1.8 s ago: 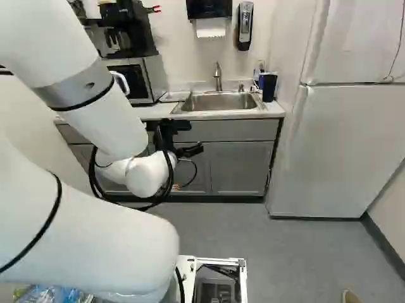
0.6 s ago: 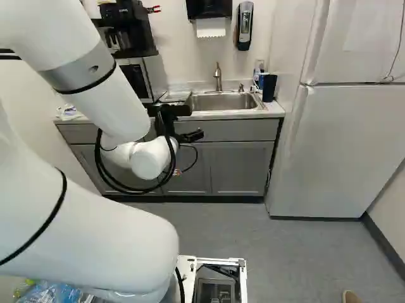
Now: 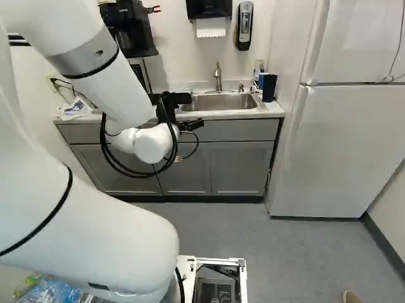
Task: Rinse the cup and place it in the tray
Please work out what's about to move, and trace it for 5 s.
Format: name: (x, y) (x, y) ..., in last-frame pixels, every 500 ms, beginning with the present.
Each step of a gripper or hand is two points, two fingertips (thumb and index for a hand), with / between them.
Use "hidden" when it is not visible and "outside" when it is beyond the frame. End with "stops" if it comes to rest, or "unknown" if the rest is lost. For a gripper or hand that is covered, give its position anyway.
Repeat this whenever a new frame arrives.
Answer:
black robot gripper: (168, 121)/(203, 120) (168, 115)/(203, 114) (168, 110)/(203, 109) (168, 104)/(204, 104) (168, 99)/(204, 99) (168, 93)/(204, 93) (168, 87)/(204, 86) (167, 79)/(204, 79) (167, 72)/(203, 71) (166, 62)/(203, 62) (166, 57)/(202, 56)

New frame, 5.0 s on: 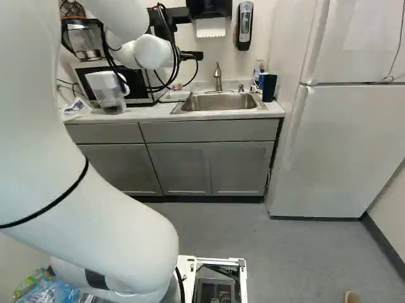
dark tumbler cup: (269, 88) (269, 88) (269, 88) (269, 88) (270, 89) (265, 90) (251, 91) (238, 93) (234, 96) (230, 99) (227, 101)
metal faucet handle: (218, 66) (218, 66) (218, 66) (218, 66) (217, 66) (211, 67) (194, 68) (178, 70) (170, 72) (163, 74) (157, 76)
black robot gripper: (166, 57)/(202, 56) (165, 51)/(202, 51) (165, 46)/(202, 45) (165, 40)/(202, 40) stops

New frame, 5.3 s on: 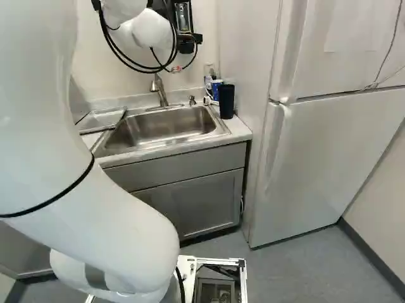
white game controller: hidden (402, 239) (397, 237) (391, 236) (388, 236) (387, 238) (385, 240) (386, 240) (388, 239) (390, 239) (392, 237)
black robot gripper: (165, 40)/(202, 40) (164, 42)/(201, 41) (162, 49)/(198, 47) (160, 56)/(194, 54) (158, 62)/(191, 59) (157, 67)/(188, 64) (155, 73)/(186, 70) (154, 73)/(184, 70) (153, 73)/(183, 70) (152, 73)/(182, 69) (152, 70)/(182, 67)
hand on the right: outside (404, 230)/(398, 250) (404, 223)/(381, 237) (403, 216)/(365, 224) (402, 214)/(357, 219) (400, 215)/(354, 219) (398, 216)/(352, 220) (398, 217)/(354, 220) (399, 218)/(357, 220) (399, 220)/(360, 221) (403, 218)/(362, 220)

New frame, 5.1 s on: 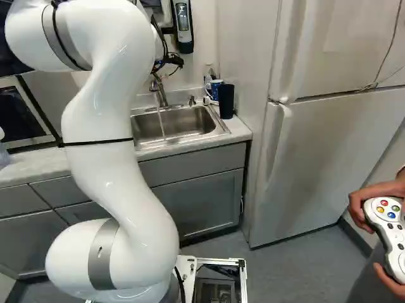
white game controller: (392, 236) (392, 235) (393, 237) (394, 239) (393, 239) (392, 239) (390, 239) (389, 245) (392, 260) (392, 266) (390, 264)
black robot gripper: (153, 69)/(182, 66) (149, 71)/(180, 68) (146, 73)/(176, 70) (142, 77)/(173, 74) (139, 83)/(171, 80) (140, 88)/(174, 85) (141, 88)/(176, 86) (145, 87)/(180, 85) (154, 85)/(189, 86) (164, 83)/(199, 85) (174, 79)/(209, 83)
hand on the right: (404, 218)/(363, 220) (404, 217)/(365, 222) (404, 217)/(367, 222) (404, 218)/(368, 225) (404, 218)/(367, 224) (404, 217)/(365, 222) (404, 216)/(361, 222) (404, 222)/(361, 228) (404, 234)/(369, 241) (404, 239)/(373, 244) (400, 243)/(368, 239)
hand on the left: (404, 284)/(375, 264) (404, 285)/(377, 264) (404, 286)/(379, 266) (404, 288)/(380, 268) (404, 288)/(378, 267) (404, 285)/(375, 265) (404, 283)/(373, 262) (404, 288)/(370, 267) (397, 300)/(368, 283) (396, 302)/(369, 287) (393, 302)/(364, 285)

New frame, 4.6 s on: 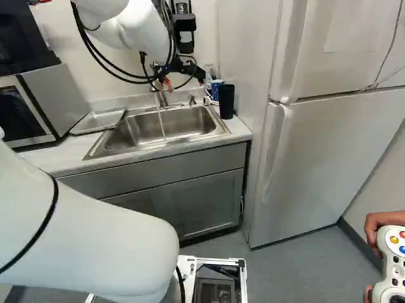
white game controller: (392, 267) (389, 264) (387, 263) (384, 263) (385, 264) (386, 264) (387, 265) (389, 264) (393, 266) stops
black robot gripper: (166, 82)/(201, 85) (176, 78)/(211, 83) (183, 76)/(215, 85) (193, 80)/(222, 92) (197, 85)/(223, 99) (201, 90)/(225, 106) (205, 94)/(227, 111) (206, 92)/(230, 108) (206, 94)/(234, 104) (204, 96)/(235, 100) (207, 97)/(238, 101)
hand on the right: (404, 240)/(373, 244) (399, 244)/(366, 237) (397, 242)/(364, 236) (395, 242)/(362, 236) (397, 244)/(364, 237) (399, 246)/(365, 239) (401, 247)/(367, 240) (404, 246)/(368, 240) (404, 243)/(375, 244) stops
hand on the left: (396, 302)/(369, 287) (392, 302)/(363, 284) (392, 302)/(360, 285) (392, 302)/(358, 282) (396, 296)/(358, 281) (400, 290)/(359, 280) (403, 286)/(359, 279) (404, 290)/(359, 277) (404, 297)/(367, 280) stops

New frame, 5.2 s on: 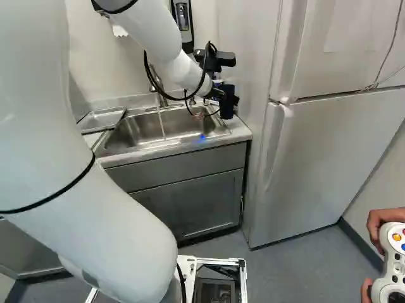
dark tumbler cup: (227, 102) (227, 102) (227, 102) (227, 102) (227, 102) (227, 102) (227, 102) (227, 102) (227, 100) (222, 97) (213, 93)
white game controller: (394, 265) (394, 267) (395, 268) (394, 268) (394, 268) (393, 268) (393, 268) (392, 269) (393, 266) (393, 260) (391, 254)
black robot gripper: (208, 98)/(239, 101) (209, 98)/(239, 100) (209, 97)/(239, 100) (209, 97)/(239, 99) (209, 98)/(240, 98) (210, 98)/(240, 98) (211, 98)/(241, 100) (217, 98)/(238, 100) (220, 97)/(236, 98) (214, 94)/(231, 94) (205, 90)/(222, 90)
hand on the right: (404, 242)/(375, 240) (404, 243)/(377, 243) (404, 244)/(376, 244) (404, 244)/(376, 244) (404, 244)/(375, 244) (404, 244)/(374, 244) (404, 244)/(374, 245) (400, 244)/(373, 246) (400, 238)/(375, 239) (402, 230)/(373, 233) (403, 222)/(366, 229)
hand on the left: (404, 297)/(368, 279) (404, 298)/(369, 282) (404, 298)/(369, 282) (404, 298)/(369, 283) (404, 299)/(369, 283) (404, 299)/(367, 283) (404, 299)/(363, 283) (404, 299)/(360, 284) (403, 300)/(358, 282) (400, 294)/(357, 276) (398, 284)/(356, 268)

